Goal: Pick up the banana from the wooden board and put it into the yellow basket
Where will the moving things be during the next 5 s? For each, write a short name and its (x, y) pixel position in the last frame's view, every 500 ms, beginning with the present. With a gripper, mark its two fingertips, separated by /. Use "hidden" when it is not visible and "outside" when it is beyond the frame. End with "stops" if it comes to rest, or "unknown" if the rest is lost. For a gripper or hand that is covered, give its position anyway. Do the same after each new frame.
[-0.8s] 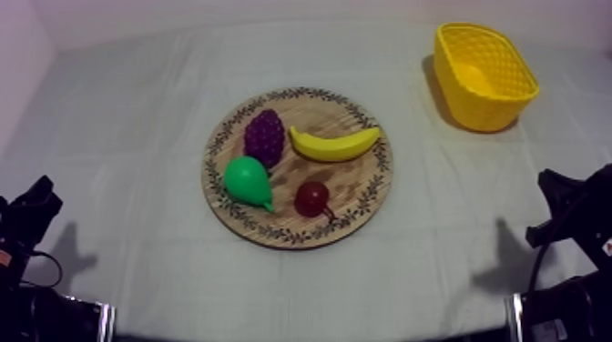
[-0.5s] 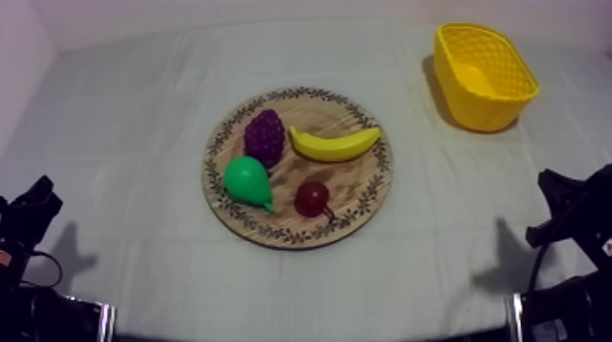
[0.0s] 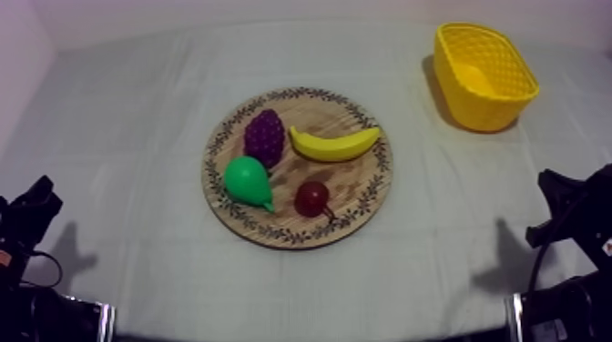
robot's right gripper: (542, 176)/(543, 175) (543, 175)/(543, 175) (557, 147)/(558, 147) (576, 71)/(576, 71) (544, 23)/(544, 23) (503, 14)/(503, 13) (462, 34)/(464, 29) (416, 59)/(417, 51) (395, 86)/(412, 36) (367, 114)/(384, 55) (346, 138)/(357, 85)

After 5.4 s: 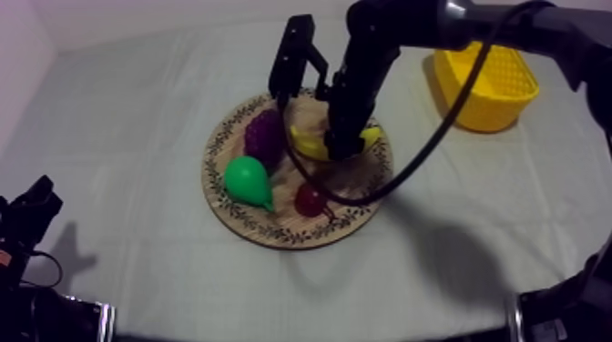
yellow toy banana: (335, 147) (346, 120) (357, 93) (381, 60) (454, 17) (499, 29) (490, 61) (483, 76) (477, 85) stops
robot's right gripper: (333, 158)/(340, 112) (329, 165)/(334, 129) (334, 145)/(337, 129) (366, 57)/(375, 42) (436, 3)/outside (489, 24)/(504, 23) (477, 51)/(499, 48) (501, 41)/(523, 41) (518, 58)/(520, 58) (526, 141)/(527, 141) (535, 171)/(536, 170)

